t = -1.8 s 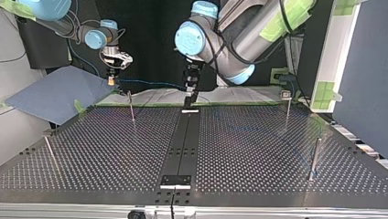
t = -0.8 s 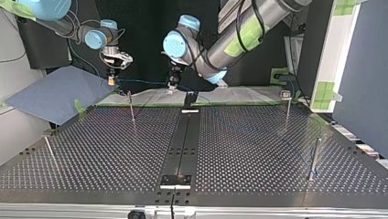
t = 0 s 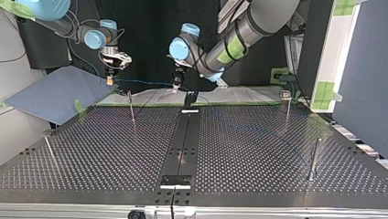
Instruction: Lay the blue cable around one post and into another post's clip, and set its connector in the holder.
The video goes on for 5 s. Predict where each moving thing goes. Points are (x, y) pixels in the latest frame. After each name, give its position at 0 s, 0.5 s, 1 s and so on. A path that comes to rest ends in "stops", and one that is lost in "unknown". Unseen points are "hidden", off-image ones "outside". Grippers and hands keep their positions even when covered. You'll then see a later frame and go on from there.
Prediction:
robot's left gripper: (174, 89) (178, 85) (181, 79) (188, 71) (188, 69) (185, 74) (185, 81) (185, 81) (180, 84) (181, 88) (183, 92)

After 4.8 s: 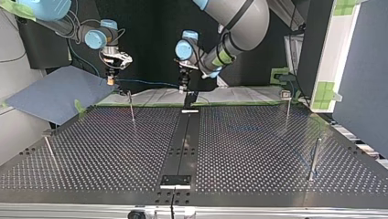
robot's left gripper: (182, 91) (182, 91) (181, 90) (181, 90) (180, 90) (180, 89) (177, 88) (166, 86) (160, 84) (159, 86) (155, 87)
robot's right gripper: (113, 81) (113, 81) (112, 81) (113, 81) (112, 80) (112, 80) (111, 80) (106, 81) (99, 81) (90, 81) (88, 83)

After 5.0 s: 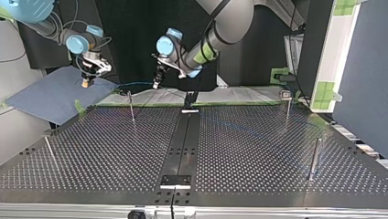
blue cable: (212, 118) (211, 118) (211, 118) (211, 120) (211, 121) (210, 123) (210, 125) (210, 127) stops
robot's left gripper: (155, 87) (152, 84) (153, 85) (154, 89) (156, 92) (160, 94) (163, 96) (163, 96) (162, 98) stops
robot's right gripper: (88, 83) (85, 84) (89, 86) (88, 87) (92, 89) stops

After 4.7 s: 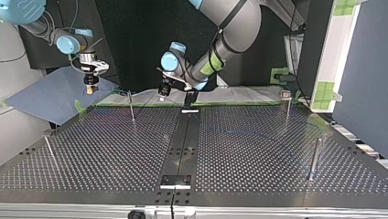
robot's left gripper: (161, 100) (162, 100) (161, 98) (159, 97) (156, 94) (149, 91) (156, 73) stops

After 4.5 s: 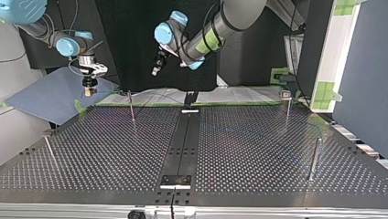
robot's left gripper: (156, 71) (155, 70) (162, 77) (165, 79) (170, 76) (187, 78) (203, 82) (211, 70) (216, 54) (221, 42) (221, 40)
robot's right gripper: (91, 92) (92, 93) (95, 93) (94, 93) (94, 93) (95, 93) (96, 93) (97, 93) (90, 93) (82, 98) (90, 106)

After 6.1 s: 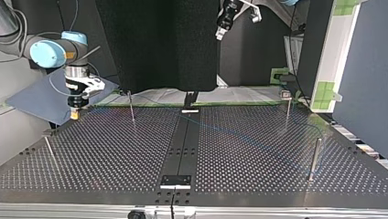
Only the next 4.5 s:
blue cable: (204, 125) (201, 122) (195, 113) stops
robot's right gripper: (78, 113) (63, 115) (37, 119) (42, 116) (44, 119) (46, 122) (51, 122) (47, 124) (48, 123) (47, 126)

